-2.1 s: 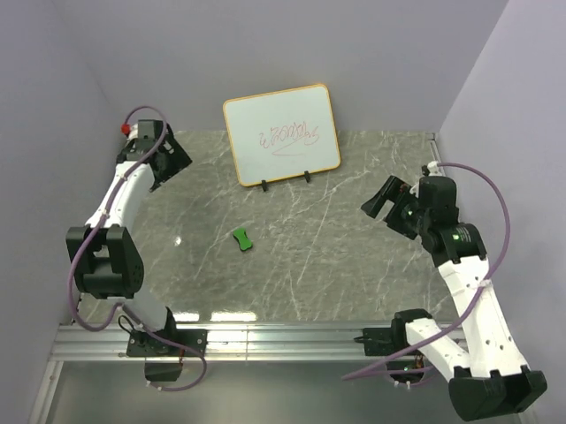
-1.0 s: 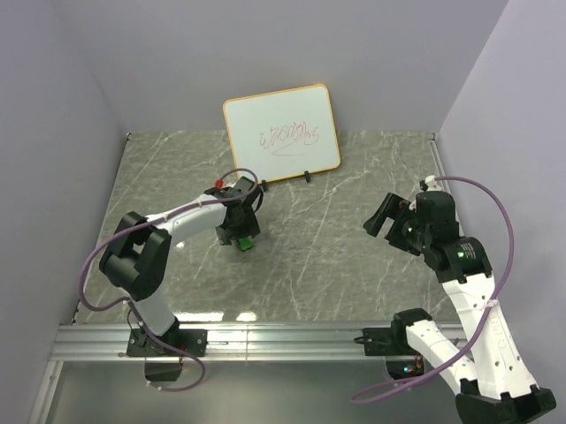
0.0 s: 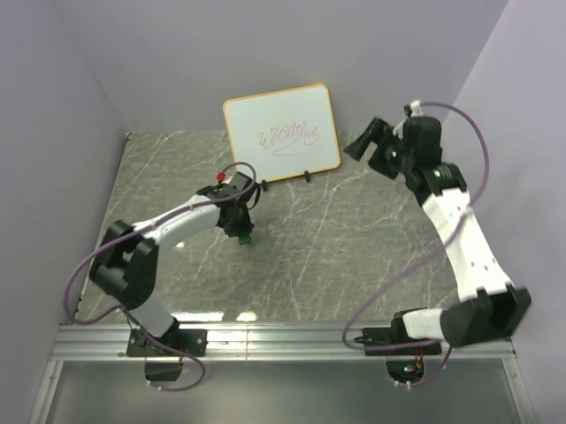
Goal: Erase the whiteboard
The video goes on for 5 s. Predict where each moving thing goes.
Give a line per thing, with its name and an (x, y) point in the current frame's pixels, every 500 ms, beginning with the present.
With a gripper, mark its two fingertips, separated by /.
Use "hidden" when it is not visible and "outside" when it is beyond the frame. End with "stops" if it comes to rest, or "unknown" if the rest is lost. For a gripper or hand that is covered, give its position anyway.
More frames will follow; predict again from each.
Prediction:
yellow-framed whiteboard: (282, 135) (282, 135) (282, 135) (281, 135) (281, 136) (292, 150) (273, 167) (272, 184) (270, 183) (265, 183) (273, 186)
green eraser: (243, 234) (238, 220) (245, 216) (250, 212) (247, 215) (236, 220) (245, 209) (248, 204) (257, 197) (286, 194) (268, 182)
wire stand with black feet: (282, 163) (282, 163) (282, 163) (281, 163) (278, 164) (272, 167) hidden (245, 193) stops
robot's left gripper: (241, 234)/(246, 233) (235, 222)/(241, 220) (244, 217)/(250, 216) (252, 211)/(258, 209) (244, 215)/(250, 214) (234, 221)/(239, 219) (244, 211)/(249, 210) (244, 205)/(249, 204) (257, 199)/(262, 199) (287, 195)/(291, 195) (263, 185)/(268, 185)
robot's right gripper: (347, 149)/(370, 162) (335, 117)/(350, 130) (342, 112)/(350, 126) (333, 119)/(334, 132) (315, 137)/(316, 143) (315, 175)/(317, 177) (290, 200)/(291, 201) (300, 221)/(302, 221) (291, 212)/(292, 212) (289, 211)/(291, 212) (297, 216)/(298, 216)

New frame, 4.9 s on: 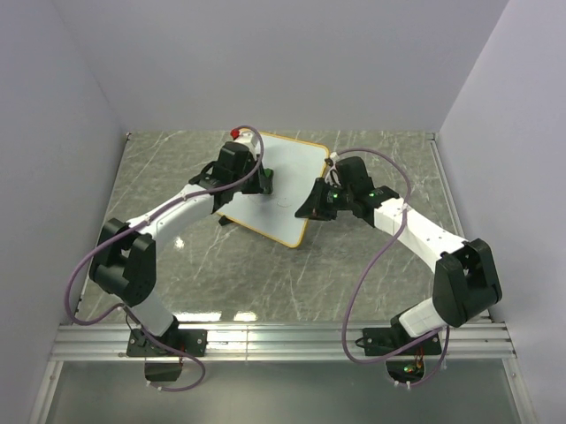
green eraser: (266, 181) (285, 190) (290, 199) (276, 208) (278, 221) (253, 214) (237, 205) (251, 200) (263, 201) (244, 199) (258, 191)
robot's left gripper: (265, 185)/(270, 185) (283, 192)/(288, 193) (288, 202)/(292, 203) (269, 208)/(273, 208) (281, 226)/(285, 227) (249, 216)/(254, 215) (232, 208)/(236, 206) (259, 201)/(263, 201) (266, 203)/(270, 202) (241, 203)/(246, 201) (262, 193)/(266, 193)

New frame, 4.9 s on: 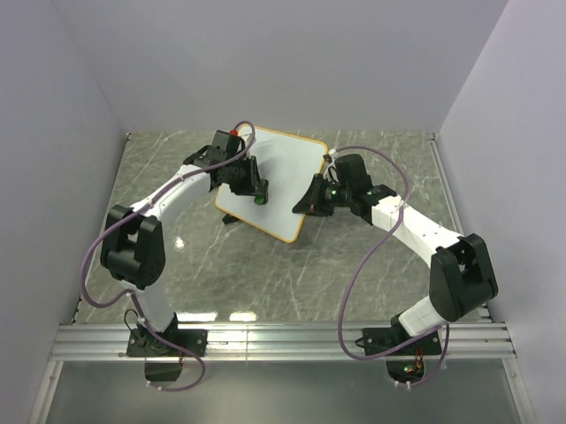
yellow-framed whiteboard: (272, 183) (271, 182) (270, 182) (269, 182) (269, 182) (263, 183) (267, 178) (273, 166) (252, 151) (247, 142) (250, 120)
green eraser: (261, 192) (237, 184) (232, 181) (273, 166) (240, 162) (264, 165) (255, 164) (221, 161) (217, 172) (221, 179) (223, 180)
robot's left gripper: (261, 194)/(265, 194) (237, 187)/(242, 186) (233, 183)/(237, 182) (272, 167)/(276, 167) (239, 165)/(243, 164) (287, 172)/(291, 173) (236, 146)/(240, 145) (220, 165)/(224, 164) (216, 175)/(221, 173) (220, 181)/(225, 180) (221, 182)/(226, 181)
robot's right gripper: (293, 211)/(295, 212) (292, 211)/(294, 212) (291, 210)/(293, 211) (291, 210)/(292, 210) (290, 210)/(292, 211) (290, 208)/(291, 209) (285, 206)/(286, 206) (294, 188)/(296, 188) (272, 158)/(273, 158) (264, 156)/(265, 157) (267, 113)/(268, 114)

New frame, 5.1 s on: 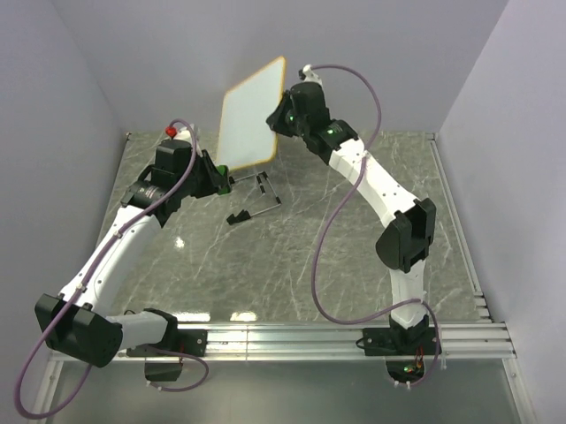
yellow-framed whiteboard: (250, 117) (251, 130) (258, 154) (262, 171) (259, 175) (258, 169) (259, 169) (261, 173) (264, 175) (258, 177) (257, 179)
green eraser: (223, 180) (220, 188) (219, 201) (225, 205) (227, 207) (227, 209) (225, 210) (224, 214) (224, 214) (220, 231) (212, 247)
wire stand with black feet: (248, 196) (254, 201) (256, 204) (256, 204) hidden (256, 204) (256, 204) (253, 205) (252, 205) (248, 208) (248, 210)
robot's left gripper: (220, 182)/(226, 181) (218, 190)/(224, 189) (217, 204)/(222, 202) (223, 207)/(228, 206) (226, 209)/(231, 208) (226, 211)/(231, 210) (223, 211)/(228, 210) (222, 216)/(227, 215) (222, 216)/(227, 215) (218, 233)/(223, 232) (202, 251)/(220, 245)
robot's right gripper: (269, 119)/(270, 120) (265, 134)/(266, 134) (274, 167)/(275, 168) (274, 198)/(275, 198) (267, 211)/(268, 212) (275, 201)/(276, 202) (272, 204)/(274, 205) (274, 211)/(276, 211) (274, 220)/(292, 226) (305, 231)/(333, 238) (328, 210)/(360, 216)

